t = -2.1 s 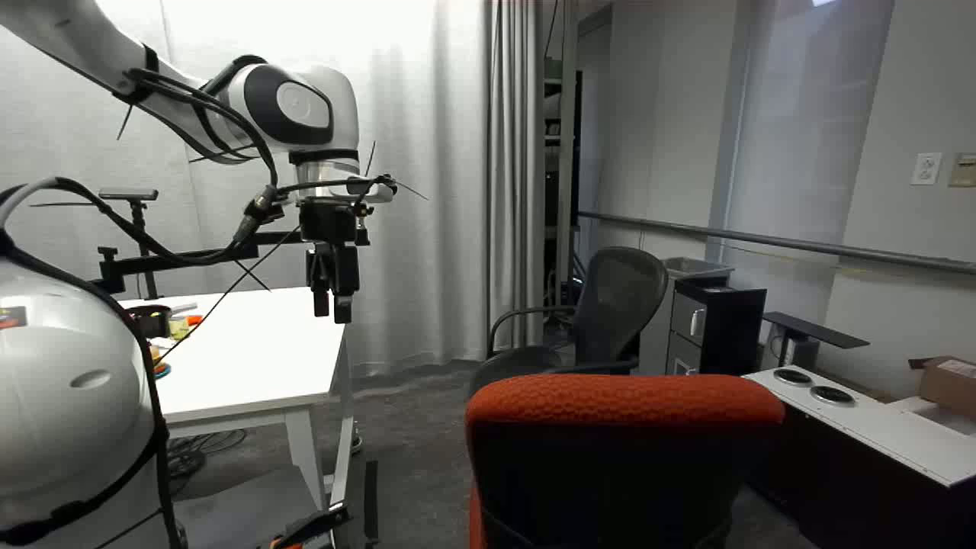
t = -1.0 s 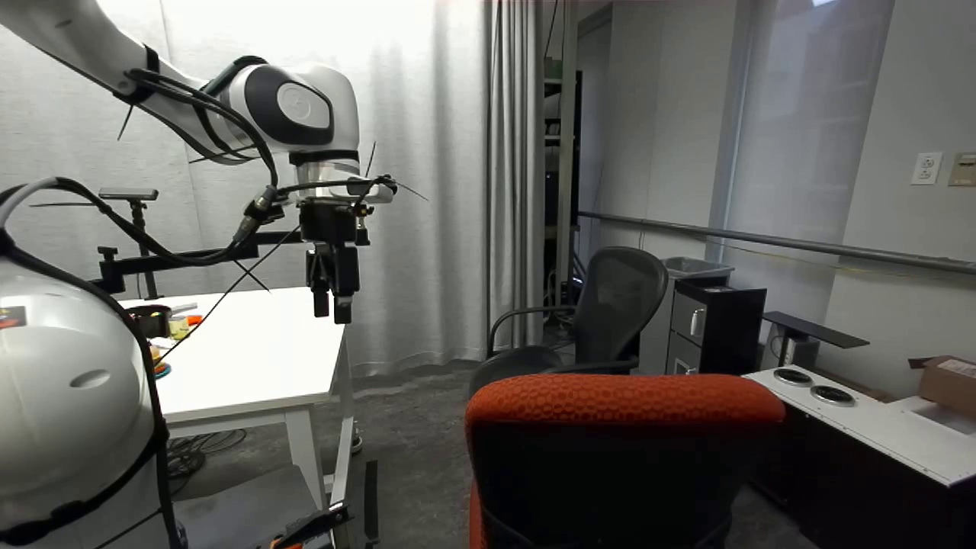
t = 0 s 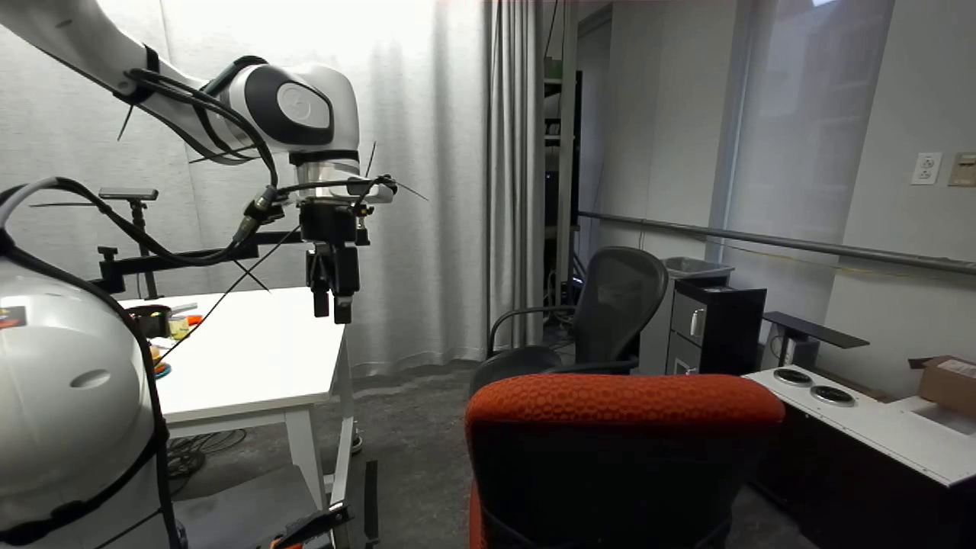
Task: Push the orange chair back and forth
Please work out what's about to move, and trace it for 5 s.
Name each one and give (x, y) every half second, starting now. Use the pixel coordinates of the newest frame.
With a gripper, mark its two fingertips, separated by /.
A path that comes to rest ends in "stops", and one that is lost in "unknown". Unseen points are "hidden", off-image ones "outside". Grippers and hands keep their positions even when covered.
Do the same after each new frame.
gripper: (345, 322)/(325, 316) (345, 323)/(326, 317) (372, 327)/(348, 326) (435, 329)/(403, 334) (492, 334)/(455, 345) (537, 325)/(498, 345) (547, 322)/(508, 343) (536, 332)/(497, 349) (538, 332)/(498, 350) (574, 369)/(538, 391) (629, 415)/(592, 434)

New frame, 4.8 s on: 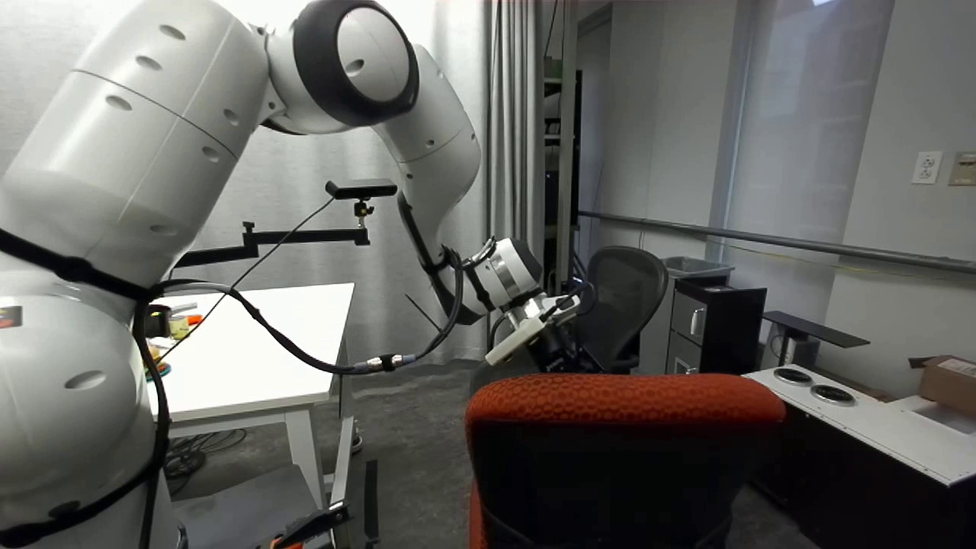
orange office chair: (622, 467) (624, 472) (627, 480) (618, 493) (546, 506) (484, 511) stops
gripper: (608, 405)/(571, 424) (638, 426)/(601, 444) (637, 451)/(599, 470) (623, 482)/(584, 500) (558, 531)/(518, 546) (516, 547)/outside (542, 459)/(509, 474) (543, 378)/(515, 396) (463, 367)/(440, 386) (377, 378)/(361, 397) (319, 418)/(313, 425)

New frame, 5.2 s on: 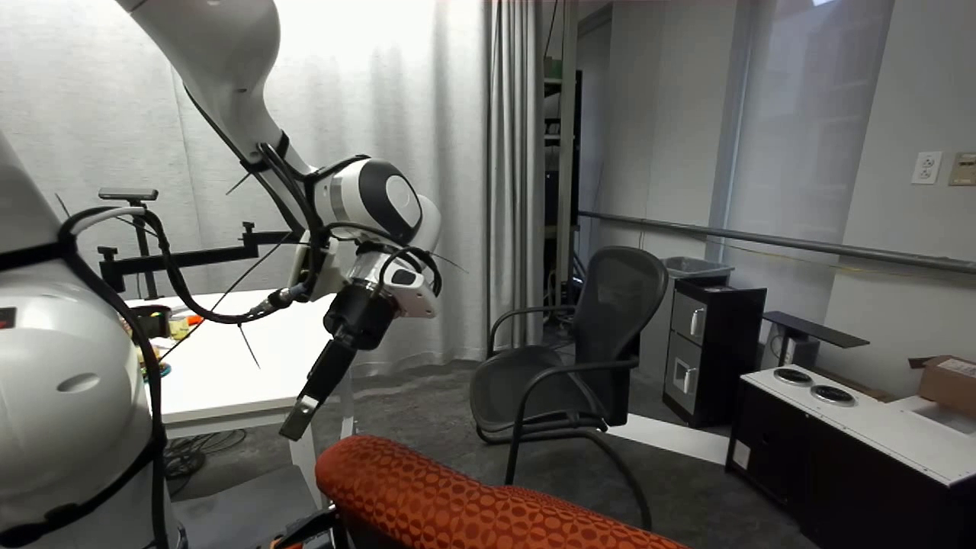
orange office chair: (480, 511) (480, 511) (493, 510) (556, 502) (637, 492) (694, 485) (703, 483) (712, 482) stops
gripper: (295, 434)/(293, 436) (265, 469)/(264, 469) (299, 495)/(299, 495) (353, 479)/(353, 479) (449, 463)/(449, 463) (497, 452)/(496, 452) (512, 415)/(511, 415) (546, 368)/(545, 368) (572, 359)/(572, 360) (539, 407)/(538, 407) (556, 474)/(556, 474)

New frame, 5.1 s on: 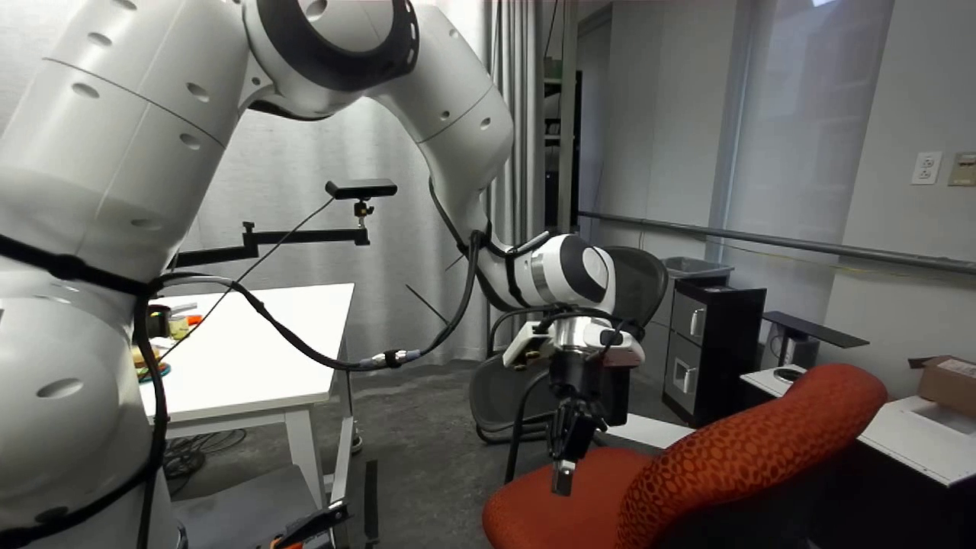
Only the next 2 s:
orange office chair: (717, 482) (713, 480) (713, 477) (720, 470) (727, 465)
gripper: (564, 493)/(564, 493) (611, 522)/(611, 522) (672, 505)/(672, 505) (718, 485)/(718, 485) (703, 459)/(703, 459)

